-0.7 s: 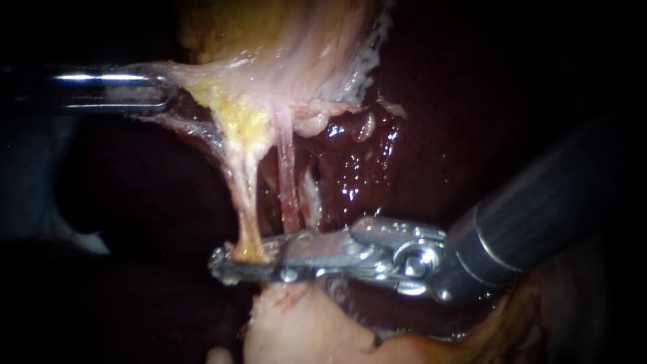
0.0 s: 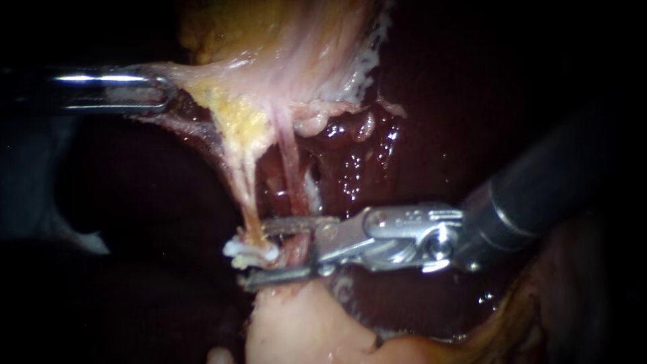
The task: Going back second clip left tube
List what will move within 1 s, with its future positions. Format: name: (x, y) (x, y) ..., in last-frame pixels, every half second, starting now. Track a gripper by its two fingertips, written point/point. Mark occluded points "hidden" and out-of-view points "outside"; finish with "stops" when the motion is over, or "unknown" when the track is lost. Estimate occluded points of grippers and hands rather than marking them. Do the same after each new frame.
right gripper: (255, 225)/(244, 282) (330, 196)/(327, 259) (393, 174)/(392, 241)

